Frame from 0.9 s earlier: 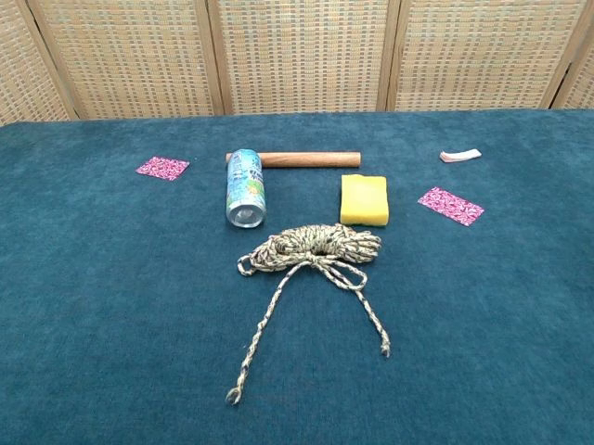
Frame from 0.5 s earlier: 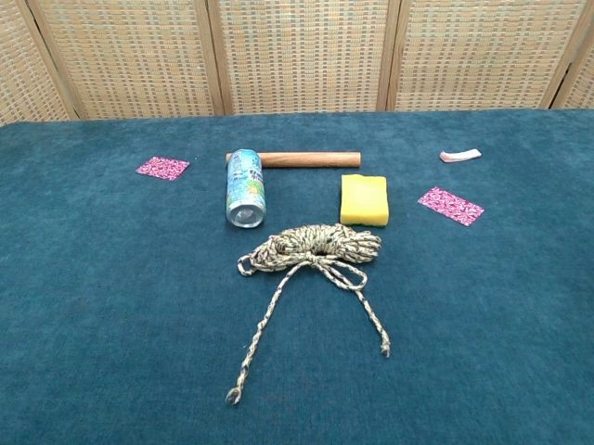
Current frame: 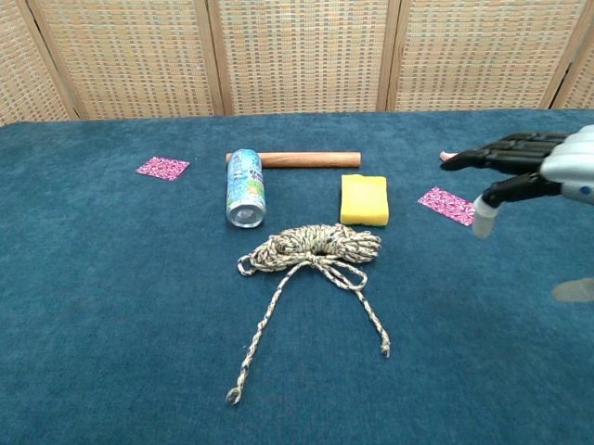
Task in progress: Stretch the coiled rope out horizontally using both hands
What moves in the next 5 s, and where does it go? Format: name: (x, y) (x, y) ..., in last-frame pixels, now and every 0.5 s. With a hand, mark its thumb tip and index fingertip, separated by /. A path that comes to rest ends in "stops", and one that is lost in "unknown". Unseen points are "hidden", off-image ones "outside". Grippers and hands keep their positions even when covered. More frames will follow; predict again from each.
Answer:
left robot hand: outside outside outside outside outside outside (46, 290)/(110, 219) (115, 324)/(176, 267) (187, 355)/(238, 325) (211, 365)/(249, 346) (223, 376)/(254, 362)
right robot hand: (554, 293)/(481, 235) (401, 313)/(370, 295) (398, 331)/(370, 315) (399, 340)/(376, 327) (397, 339)/(383, 330) (402, 316)/(393, 310) (427, 295)/(420, 290) (438, 286)/(432, 281) (433, 285)/(428, 280) (435, 285)/(430, 281) (443, 287)/(437, 283)

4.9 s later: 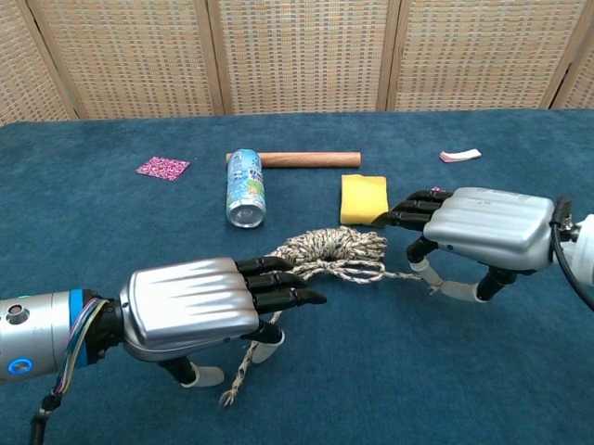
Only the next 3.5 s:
coiled speckled rope: (316, 265) (317, 266) (318, 266) (319, 265) (320, 258) (318, 255) (310, 257) (304, 260)
left robot hand: (222, 376)/(255, 361) (230, 375)/(251, 366) (235, 368)/(243, 364) (232, 357)/(239, 354) (163, 304)/(170, 299) (51, 262)/(59, 257) (12, 248)/(42, 182) (0, 243)/(46, 132)
right robot hand: (442, 287)/(436, 283) (445, 287)/(440, 282) (446, 288)/(442, 284) (450, 281)/(445, 277) (463, 254)/(458, 249) (512, 232)/(507, 227) (541, 224)/(499, 168) (554, 222)/(484, 126)

